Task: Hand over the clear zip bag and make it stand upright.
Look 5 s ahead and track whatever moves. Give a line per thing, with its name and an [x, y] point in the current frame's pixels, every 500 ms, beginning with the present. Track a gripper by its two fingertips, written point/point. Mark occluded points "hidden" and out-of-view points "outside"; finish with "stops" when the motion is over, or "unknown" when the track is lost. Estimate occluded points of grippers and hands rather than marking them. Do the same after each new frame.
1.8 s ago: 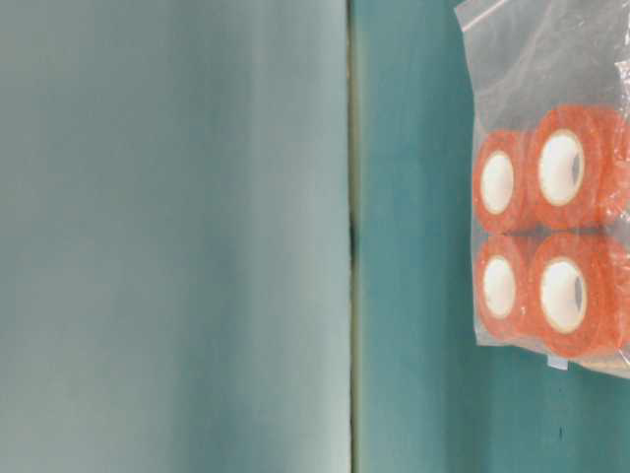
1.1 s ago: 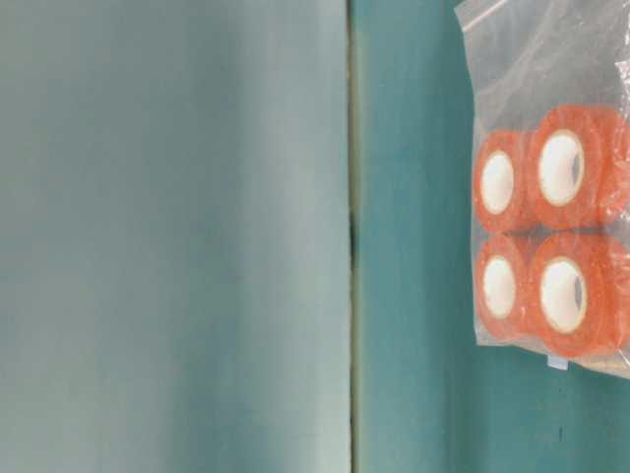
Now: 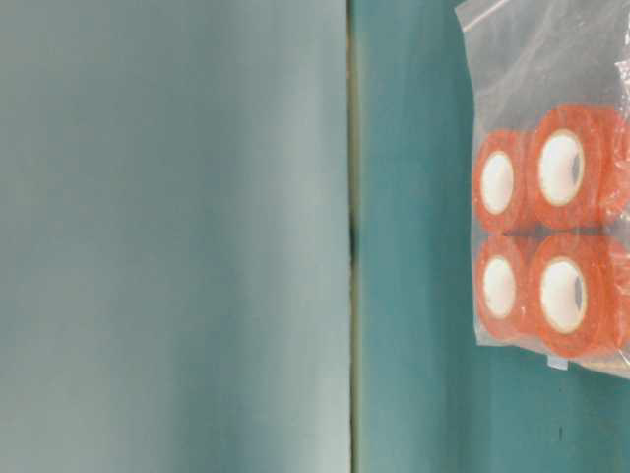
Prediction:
clear zip bag with orange tape rolls: [559, 177] [559, 177] [559, 177] [559, 177] [559, 177] [559, 177] [558, 178] [556, 179] [521, 183] [439, 185] [386, 176]
left gripper: outside outside outside outside [511, 45]/[527, 0] [513, 60]/[534, 7] [524, 61]/[541, 22] [540, 47]/[541, 42] [449, 89]/[451, 85] [324, 137]/[327, 133] [265, 152]/[267, 148]

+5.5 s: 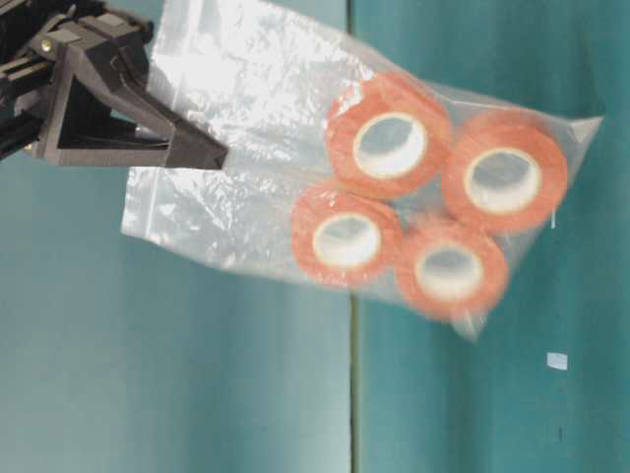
clear zip bag with orange tape rolls: [345, 164] [341, 146] [340, 154] [344, 172] [351, 175] [352, 194] [352, 199] stops
left gripper: [224, 158]/[226, 155] [237, 157]/[238, 154] [242, 174]/[242, 170] [245, 169]/[244, 167] [255, 164]/[253, 162] [252, 197]/[250, 195] [253, 206]/[251, 204] [255, 205]/[253, 203] [257, 205]/[255, 203] [262, 204]/[259, 202] [266, 202]/[263, 200]
right gripper: outside outside outside outside outside outside outside outside [470, 306]/[425, 320] [474, 286]/[434, 305] [480, 259]/[445, 286]

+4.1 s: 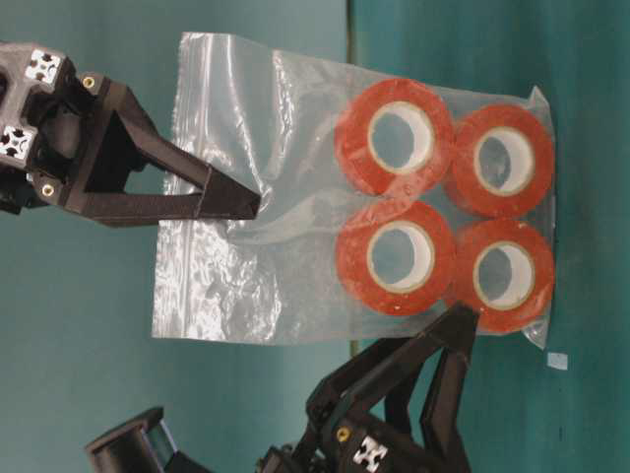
left gripper: [258, 205]/[256, 203] [263, 203]/[260, 202] [267, 201]/[264, 200] [272, 199]/[269, 198] [274, 200]/[271, 199] [267, 198]/[258, 202] [234, 182]/[221, 189] [180, 166]/[171, 171] [141, 126]/[131, 126] [137, 65]/[122, 38] [132, 40]/[118, 15]
right gripper: [470, 306]/[425, 320] [476, 280]/[437, 301] [482, 254]/[448, 282] [487, 232]/[457, 267] [488, 233]/[465, 258] [489, 234]/[470, 252] stops

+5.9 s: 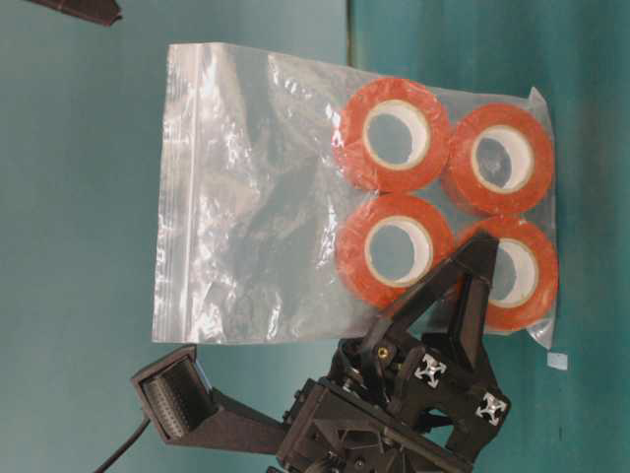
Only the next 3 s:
left gripper: [118, 13]/[108, 0] [116, 12]/[106, 0] [116, 18]/[106, 0] [111, 24]/[101, 0] [109, 25]/[100, 0] [115, 21]/[105, 0] [121, 17]/[110, 0]

